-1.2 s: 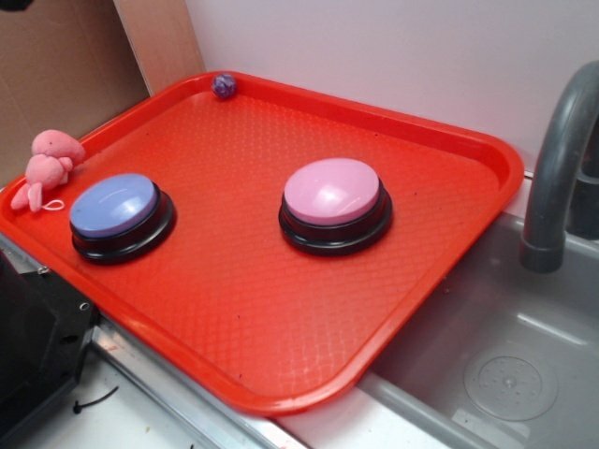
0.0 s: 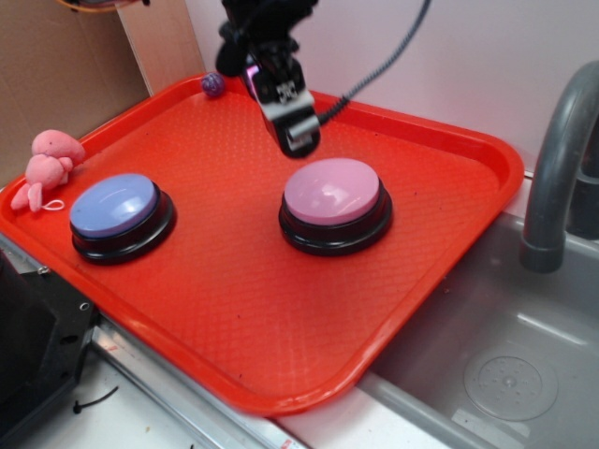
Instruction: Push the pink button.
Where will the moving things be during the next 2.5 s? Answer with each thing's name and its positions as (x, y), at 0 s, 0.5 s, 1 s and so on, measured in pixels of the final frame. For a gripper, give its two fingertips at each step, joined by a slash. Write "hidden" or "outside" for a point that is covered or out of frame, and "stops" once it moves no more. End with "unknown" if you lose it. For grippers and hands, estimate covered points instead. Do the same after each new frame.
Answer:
black robot gripper: (302, 155)/(283, 142) (310, 166)/(290, 153) (318, 177)/(298, 163) (322, 174)/(302, 159) (315, 148)/(294, 133) (304, 133)/(284, 118)

